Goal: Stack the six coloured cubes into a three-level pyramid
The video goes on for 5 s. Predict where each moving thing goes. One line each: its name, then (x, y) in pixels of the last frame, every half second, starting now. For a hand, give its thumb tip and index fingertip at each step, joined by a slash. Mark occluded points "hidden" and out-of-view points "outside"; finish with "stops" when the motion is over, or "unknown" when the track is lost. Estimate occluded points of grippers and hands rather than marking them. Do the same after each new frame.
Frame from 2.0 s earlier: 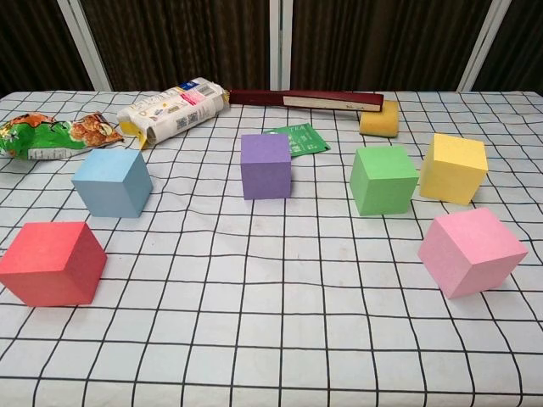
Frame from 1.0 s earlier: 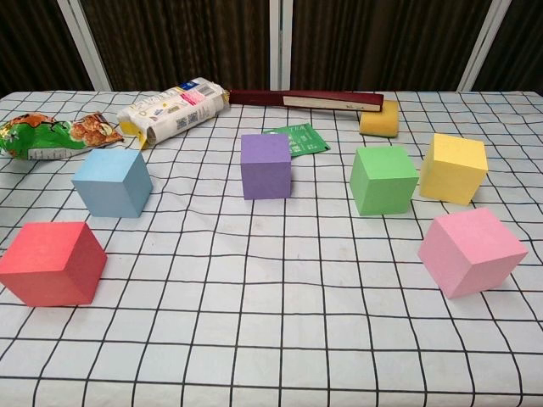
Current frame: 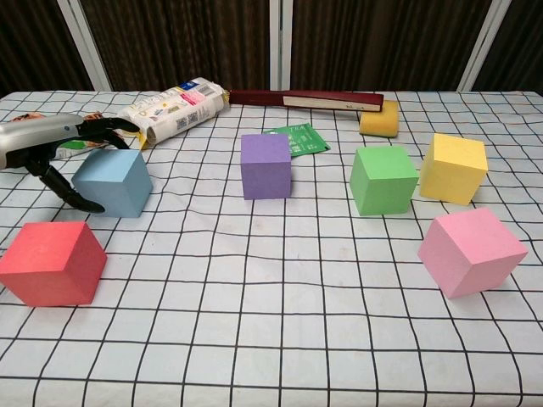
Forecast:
light blue cube: (113, 182) (146, 167) (177, 166) (198, 167) (206, 165) (208, 167) (212, 168) (218, 169) stops
left robot hand: (103, 209)/(129, 150) (145, 184)/(156, 134) (181, 179)/(183, 136) (204, 179)/(202, 137) (213, 178)/(210, 136) (217, 180)/(212, 138) (222, 181)/(216, 139) (227, 181)/(220, 140) (229, 181)/(222, 140) (230, 182)/(223, 140) (230, 189)/(226, 141)

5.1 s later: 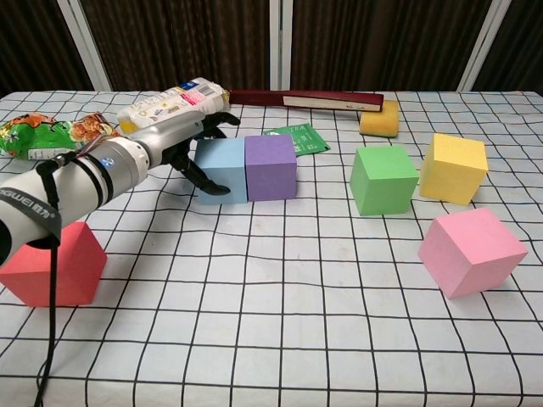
green cube: (384, 180) (384, 180) (384, 180) (384, 180) (384, 180) (384, 180) (384, 180) (384, 180) (384, 180) (383, 179) (362, 166)
left robot hand: (229, 191)/(227, 142) (230, 189)/(232, 139) (233, 190)/(236, 138) (236, 189)/(238, 138) (237, 190)/(239, 139) (233, 186)/(237, 133) outside outside outside outside outside
right robot hand: outside outside outside outside outside outside outside outside (420, 176)/(392, 107) (394, 197)/(375, 144) (366, 178)/(359, 135)

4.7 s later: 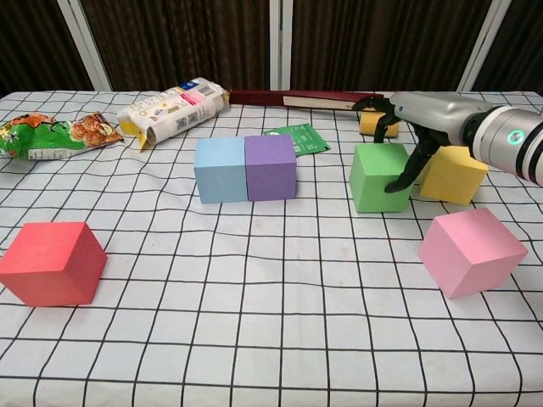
light blue cube: (221, 170) (221, 170) (221, 170) (220, 170) (217, 169) (212, 169) (210, 170) stops
purple cube: (271, 168) (271, 168) (271, 168) (270, 168) (266, 168) (262, 168) (260, 169) stops
green cube: (382, 177) (349, 159) (329, 163) (319, 163) (315, 164) (311, 166) (310, 167) stops
right robot hand: (386, 190)/(378, 147) (352, 170)/(346, 128) (330, 174)/(326, 133) (318, 175)/(315, 134) (314, 175)/(311, 134) (310, 177)/(308, 136) (309, 178)/(307, 137) (308, 179)/(307, 138) stops

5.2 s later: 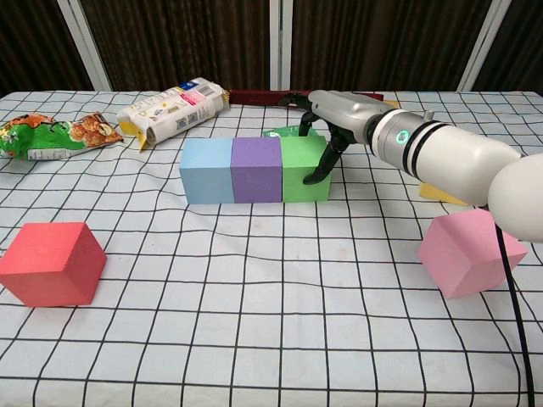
red cube: (53, 264) (53, 264) (53, 264) (53, 264) (53, 264) (53, 264) (53, 264) (53, 264) (53, 264) (51, 257) (45, 198)
left robot hand: outside outside outside outside outside outside outside (0, 250)/(19, 172) (5, 281)/(49, 201) (24, 282)/(54, 218) (33, 216)/(40, 159)
right robot hand: (304, 181)/(302, 139) (315, 179)/(296, 107) (339, 151)/(315, 72) (345, 163)/(325, 94) (333, 165)/(315, 99) (328, 167)/(310, 101) (332, 153)/(317, 87) (383, 86)/(379, 25) (417, 57)/(417, 0) (423, 62)/(423, 0) (429, 64)/(427, 0)

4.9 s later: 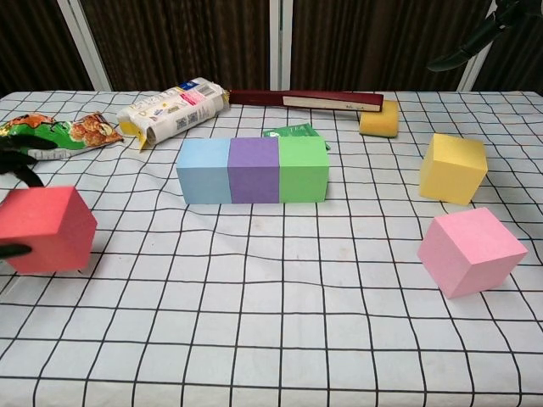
red cube: (43, 230) (50, 72) (145, 102) (191, 123) (196, 129) (195, 131) (195, 131) (195, 131) (195, 131) (194, 129) (196, 124)
left robot hand: (31, 249)/(45, 190) (38, 84)/(21, 36) (138, 111)/(131, 66) (186, 131)/(186, 87) (192, 138)/(194, 93) (158, 114)/(171, 61) outside outside outside outside outside
right robot hand: (428, 66)/(426, 0) (434, 55)/(433, 0) (462, 42)/(457, 0) (482, 39)/(477, 0) (486, 46)/(480, 0) (477, 47)/(471, 0) (354, 78)/(369, 0) (221, 140)/(210, 70) (209, 142)/(207, 88) (199, 138)/(204, 96) (200, 129)/(207, 90)

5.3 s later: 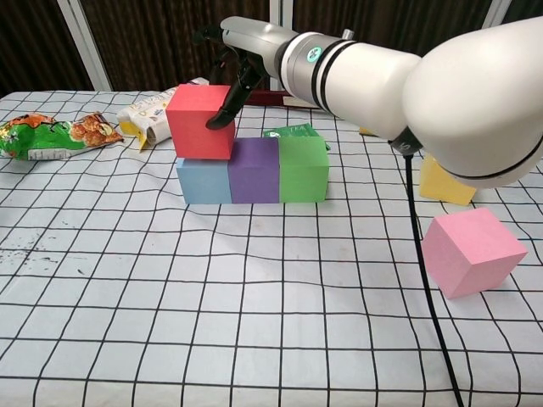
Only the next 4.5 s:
red cube: (201, 121) (210, 123) (214, 127) stops
right robot hand: (207, 125)/(213, 86) (219, 127)/(219, 88) (223, 131)/(223, 92) (221, 133)/(222, 93) stops

